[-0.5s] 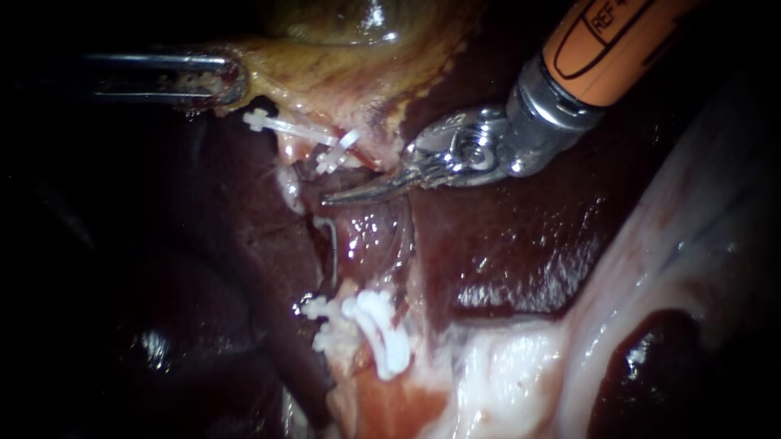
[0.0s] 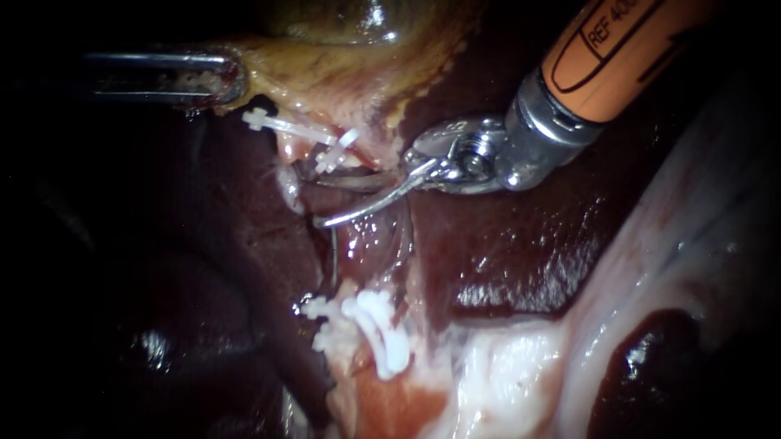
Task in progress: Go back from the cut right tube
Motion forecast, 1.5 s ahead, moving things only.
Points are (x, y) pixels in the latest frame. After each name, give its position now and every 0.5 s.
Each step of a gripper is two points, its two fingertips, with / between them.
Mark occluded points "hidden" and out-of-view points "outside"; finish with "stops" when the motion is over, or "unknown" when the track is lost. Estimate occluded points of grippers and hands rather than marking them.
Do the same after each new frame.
yellow-green gallbladder: (354, 61) (353, 60) (354, 60) (376, 73)
left gripper: (239, 66)/(237, 95) (238, 65)/(236, 95) (238, 63)/(237, 94) (310, 116)/(309, 144)
right gripper: (317, 180)/(325, 224) (410, 190)/(411, 259) (494, 187)/(492, 260) (504, 185)/(503, 256)

